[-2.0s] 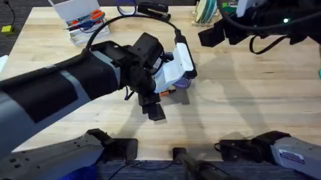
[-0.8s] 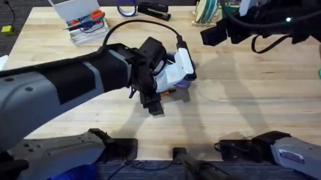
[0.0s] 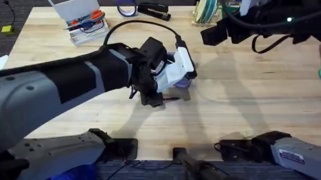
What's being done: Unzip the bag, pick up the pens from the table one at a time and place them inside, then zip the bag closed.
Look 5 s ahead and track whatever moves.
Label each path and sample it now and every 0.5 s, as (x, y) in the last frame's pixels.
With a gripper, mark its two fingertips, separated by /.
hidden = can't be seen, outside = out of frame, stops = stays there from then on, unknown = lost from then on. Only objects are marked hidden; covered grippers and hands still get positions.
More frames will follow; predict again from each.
orange pen: (165, 100) (167, 90) (168, 82) hidden hidden hidden hidden hidden hidden hidden hidden
robot's left gripper: (159, 100)/(159, 100) (159, 93)/(159, 93) (164, 76)/(164, 76) (174, 59)/(174, 59) (179, 59)/(179, 59) (176, 62)/(176, 62) (172, 61)/(172, 61) (176, 47)/(168, 70) (176, 47)/(168, 70) (177, 37)/(171, 62) (160, 36)/(162, 65)
robot's right gripper: (205, 32)/(230, 19) (217, 24)/(245, 12) (217, 25)/(245, 13) (217, 30)/(244, 18) (230, 45)/(258, 34) (236, 42)/(267, 32) stops

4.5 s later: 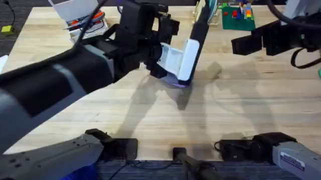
robot's left gripper: (177, 37)/(171, 62) (160, 36)/(162, 65) (142, 48)/(147, 75) (137, 49)/(143, 76) (127, 47)/(136, 73) (110, 44)/(122, 69) (112, 50)/(123, 74) stops
robot's right gripper: (236, 42)/(267, 32) (236, 41)/(267, 31) (232, 42)/(261, 31) (228, 42)/(255, 33) (227, 42)/(255, 34) (224, 37)/(248, 40) (202, 41)/(226, 46) (173, 42)/(198, 53) (168, 32)/(190, 55) (159, 44)/(182, 63) (157, 49)/(179, 67)

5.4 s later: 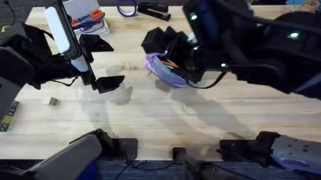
robot's right gripper: (150, 51)/(172, 69) (142, 56)/(163, 72) (138, 57)/(159, 72) (134, 56)/(155, 70) (138, 52)/(158, 67) (139, 51)/(157, 64) (143, 53)/(158, 64) (150, 56)/(157, 61) (153, 58)/(153, 58) (153, 58)/(153, 58) (151, 48)/(151, 48)

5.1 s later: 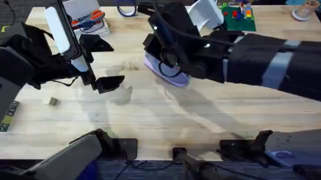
robot's left gripper: (114, 51)/(124, 75) (114, 51)/(124, 75) (114, 50)/(124, 74) (114, 35)/(125, 60) (128, 31)/(137, 55) (142, 42)/(147, 63) (148, 40)/(153, 61) (152, 47)/(153, 53) (153, 51)/(153, 51) stops
robot's right gripper: (151, 46)/(151, 46) (151, 45)/(151, 45) (150, 45)/(151, 45) (150, 45)/(151, 45) (152, 44)/(152, 44) (152, 44)/(152, 44) (152, 44)/(152, 44) (152, 44)/(152, 44) (152, 44)/(152, 44) (156, 47)/(156, 47) (171, 51)/(171, 51)

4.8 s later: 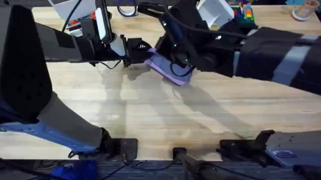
robot's right gripper: (163, 49)/(163, 49) (184, 52)/(184, 52) (196, 47)/(196, 47) (185, 41)/(211, 46) (169, 38)/(196, 31) (150, 50)/(174, 38) (145, 55)/(166, 44) (145, 57)/(165, 46) (153, 56)/(162, 51) (159, 53)/(159, 53) (159, 52)/(159, 52)

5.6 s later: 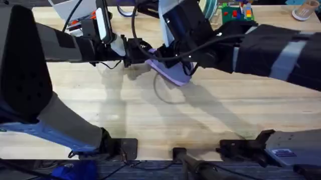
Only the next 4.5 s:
robot's right gripper: (161, 52)/(162, 52) (168, 57)/(168, 57) (180, 57)/(180, 57) (196, 61)/(196, 61) (201, 57)/(201, 57) (205, 53)/(205, 53) (191, 60)/(218, 46) (180, 44)/(208, 28) (171, 47)/(196, 32) (168, 52)/(191, 37)

